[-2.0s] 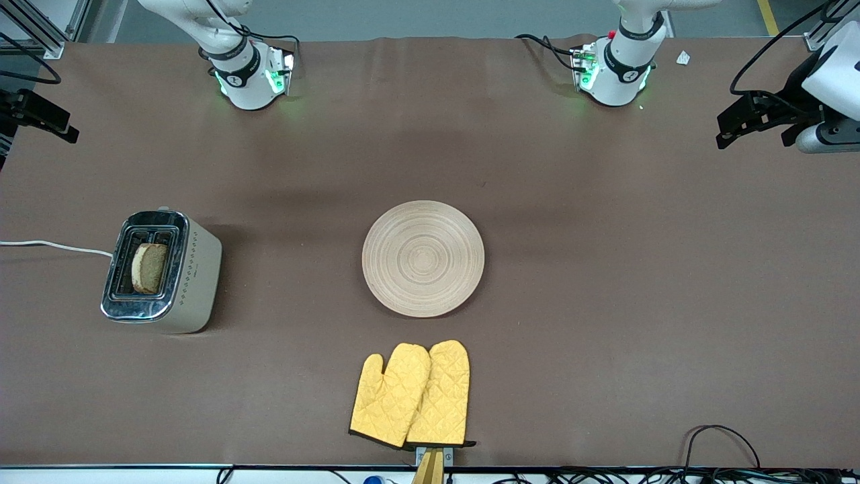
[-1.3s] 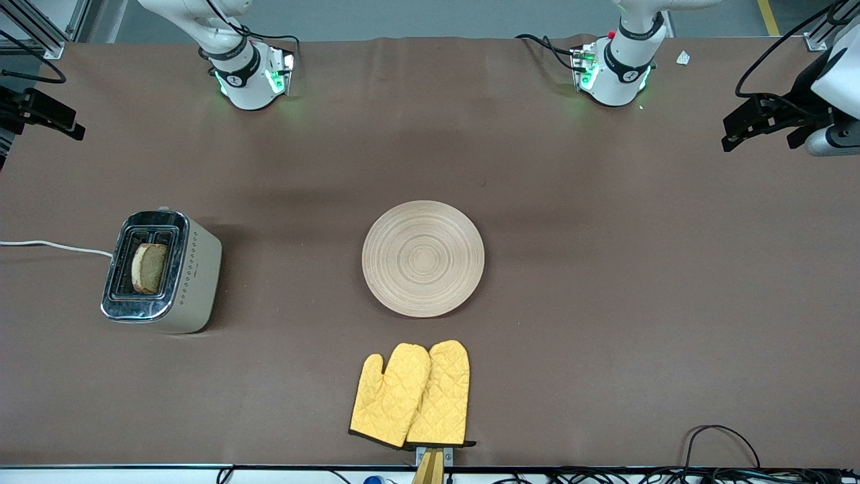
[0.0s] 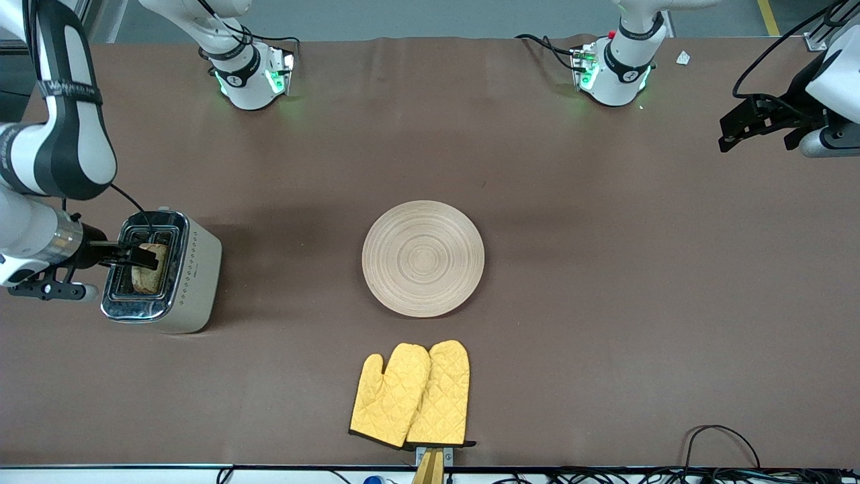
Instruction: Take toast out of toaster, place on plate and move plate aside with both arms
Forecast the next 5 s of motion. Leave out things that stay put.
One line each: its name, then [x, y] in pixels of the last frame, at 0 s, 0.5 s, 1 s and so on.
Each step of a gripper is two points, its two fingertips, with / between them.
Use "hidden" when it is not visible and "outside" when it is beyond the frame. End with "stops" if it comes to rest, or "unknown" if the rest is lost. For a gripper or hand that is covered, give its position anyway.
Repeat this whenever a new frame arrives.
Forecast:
slice of toast: [153, 268] [153, 267] [147, 261] [147, 245] [214, 230] [354, 238] [431, 238] [414, 255] [407, 259] [397, 257] [395, 257]
robot's left gripper: [723, 147]/[783, 145] [723, 146]/[783, 145] [723, 146]/[783, 145] [720, 150]/[780, 149] [723, 151]/[783, 150] [725, 151]/[785, 151] [725, 151]/[784, 151] [726, 152]/[785, 151] [729, 183]/[772, 184] [660, 234]/[687, 239] [606, 262]/[623, 273]
robot's right gripper: [110, 262]/[153, 265] [121, 268]/[150, 270] [134, 269]/[137, 270] [105, 235]/[108, 236] [193, 222]/[195, 223] [361, 230]/[363, 230] [415, 234]/[418, 234] [399, 251]/[402, 250] [382, 260]/[384, 260] [370, 258]/[375, 257] [313, 260]/[339, 257]

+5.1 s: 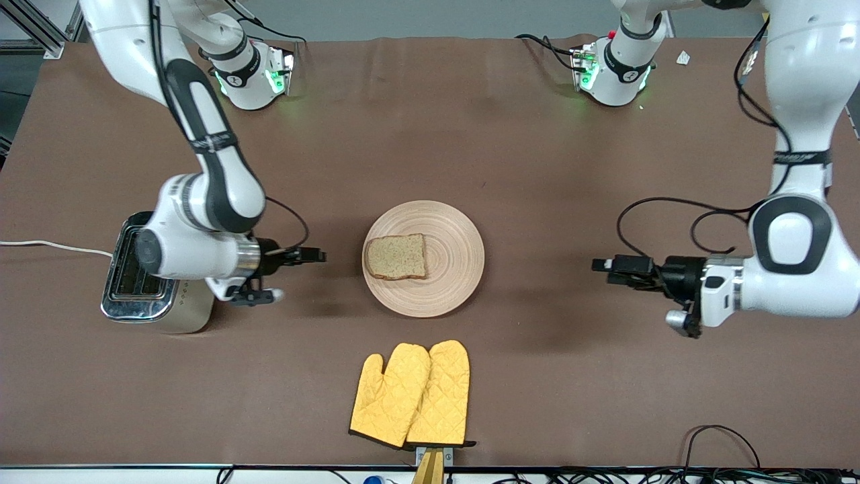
slice of toast: [395, 257] [395, 257] [395, 257] [395, 257] [395, 257] [402, 268] [412, 283] [481, 298] [560, 297] [598, 291] [607, 288]
round wooden plate: [423, 258] [423, 258] [423, 258] [423, 258] [423, 258] [431, 267] [441, 280] [512, 295] [591, 294] [627, 287] [633, 284]
robot's left gripper: [593, 264]/[607, 276] [529, 265]/[537, 277] [485, 263]/[496, 271] [477, 260]/[486, 266] [469, 261]/[474, 264] [471, 262]/[473, 263] [487, 277]/[488, 278] [567, 295]/[568, 297] [655, 291]/[655, 293] [681, 283]/[681, 284] [683, 276]/[683, 277]
robot's right gripper: [295, 261]/[324, 257] [189, 248]/[223, 245] [99, 197]/[142, 191] [57, 158]/[107, 160] [40, 151]/[95, 154] [28, 149]/[83, 154] [33, 150]/[88, 154] stops

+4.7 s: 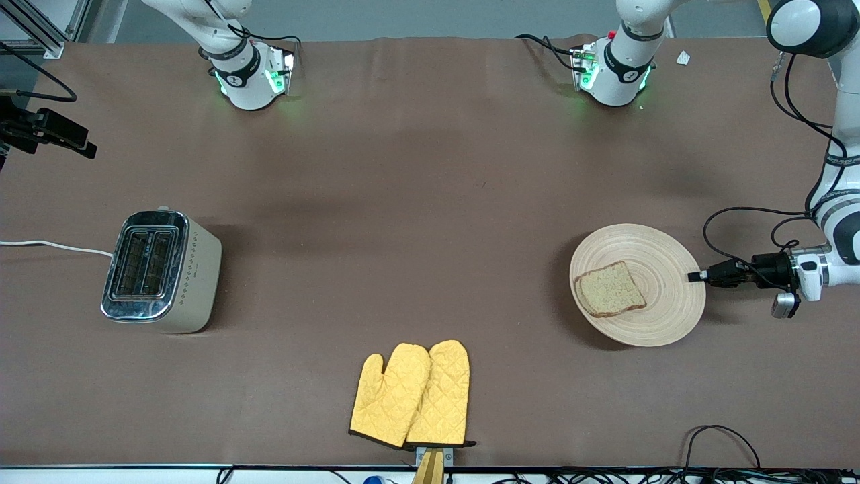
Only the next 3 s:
robot's left gripper: [689, 279]/[689, 280] [679, 275]/[679, 277] [714, 289]/[715, 293] [740, 303]/[751, 303] [739, 283]/[766, 275] [708, 245]/[760, 238] [753, 172]/[814, 168]

